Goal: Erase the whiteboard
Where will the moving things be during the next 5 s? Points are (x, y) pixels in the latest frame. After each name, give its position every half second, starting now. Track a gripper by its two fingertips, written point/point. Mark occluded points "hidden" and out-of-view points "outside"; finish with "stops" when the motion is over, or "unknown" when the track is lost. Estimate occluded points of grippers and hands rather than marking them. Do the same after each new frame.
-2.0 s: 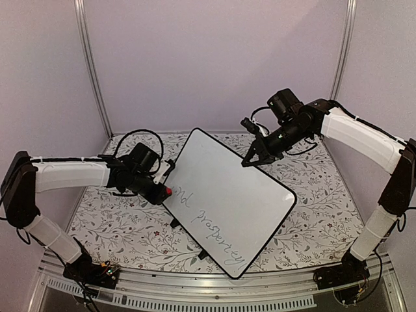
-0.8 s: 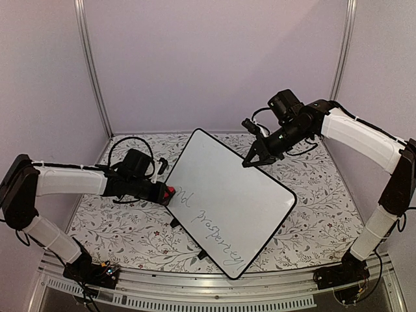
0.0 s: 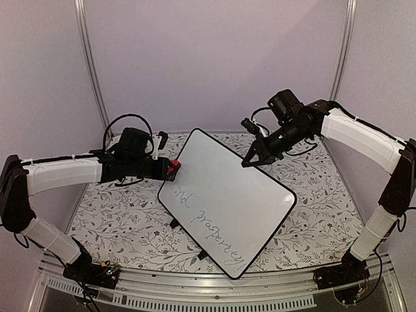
red and black eraser: (172, 170) (172, 186) (171, 185) (170, 184) (169, 188) (170, 196) (172, 200) (174, 196) (175, 190) (172, 197) (170, 203)
robot's left gripper: (171, 169)/(176, 170) (171, 187)/(175, 186) (167, 199)/(172, 198) (167, 187)/(171, 187) (169, 187)/(173, 186) (172, 193)/(176, 193) (170, 206)/(174, 206) (174, 195)/(178, 195) (174, 187)/(178, 186) (171, 195)/(175, 195) (168, 207)/(173, 207)

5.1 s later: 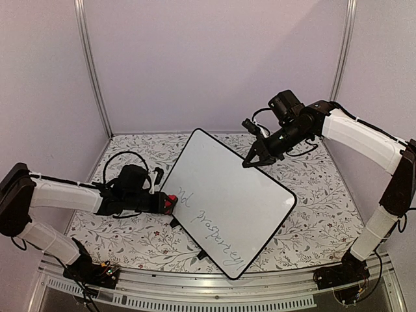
red and black eraser: (170, 204) (176, 191) (174, 194) (176, 191) (177, 189) (178, 188) (179, 187) (180, 185) (178, 191) (175, 203) (176, 197)
robot's left gripper: (169, 204)/(174, 204) (177, 187)/(181, 188) (170, 201)/(174, 202) (170, 201)/(174, 201) (177, 189)/(181, 189) (174, 198)/(178, 199) (171, 203)/(176, 203) (179, 185)/(183, 185) (178, 190)/(182, 191) (174, 203)/(178, 203) (168, 211)/(173, 212)

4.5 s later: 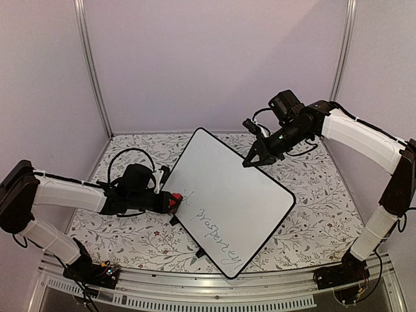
red and black eraser: (175, 203) (176, 197) (180, 192) (178, 198) (177, 207) (178, 206) (177, 192) (177, 196) (175, 213) (177, 205) (184, 190)
robot's left gripper: (174, 203)/(178, 203) (168, 211)/(173, 212) (180, 189)/(184, 189) (176, 199)/(181, 200) (176, 212)/(180, 214) (176, 205)/(181, 206) (177, 189)/(182, 190) (176, 192)/(181, 193) (175, 213)/(179, 214) (176, 205)/(181, 206) (184, 189)/(188, 190)

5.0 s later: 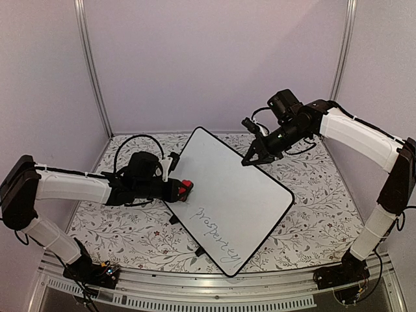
red and black eraser: (185, 190) (180, 203) (176, 215) (181, 203) (186, 192) (187, 191) (184, 210) (185, 217) (181, 228) (187, 218) (193, 211)
robot's left gripper: (184, 189)/(188, 190) (183, 196)/(187, 197) (176, 216)/(180, 217) (182, 206)/(187, 207) (185, 188)/(189, 189) (186, 189)/(191, 191) (185, 213)/(189, 215) (185, 217)/(189, 219) (179, 230)/(184, 233) (185, 217)/(189, 221) (193, 209)/(198, 213)

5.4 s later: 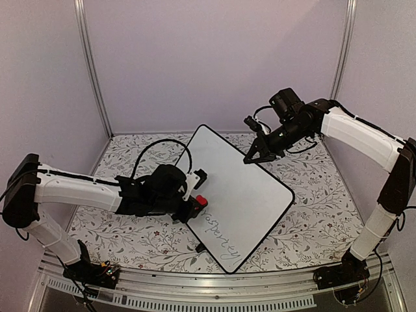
red and black eraser: (198, 205) (196, 209) (187, 220) (191, 219) (198, 211) (198, 212) (194, 219) (196, 217) (198, 215) (200, 214) (195, 223)
robot's left gripper: (197, 204)/(202, 208) (194, 209)/(199, 212) (186, 220)/(190, 223) (190, 218)/(194, 221) (198, 207)/(203, 211) (198, 209)/(203, 213) (193, 218)/(198, 221) (188, 225)/(192, 229) (197, 214)/(201, 218) (200, 213)/(204, 217) (193, 223)/(197, 227)

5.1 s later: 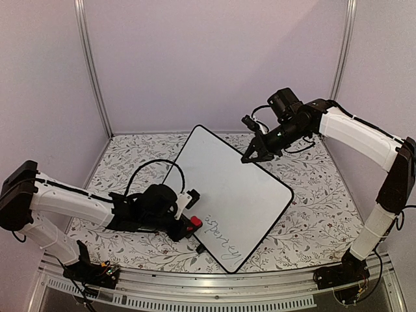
red and black eraser: (192, 226) (192, 226) (204, 214) (200, 220) (195, 227) (196, 223) (201, 215) (197, 226) (195, 230) (202, 223) (205, 221)
robot's left gripper: (192, 225)/(196, 228) (191, 225)/(195, 229) (203, 213)/(207, 217) (198, 219)/(203, 223) (192, 228)/(196, 232) (197, 219)/(201, 223) (201, 214)/(205, 218) (199, 224)/(203, 228) (193, 231)/(197, 235) (203, 218)/(207, 222) (206, 217)/(210, 221)

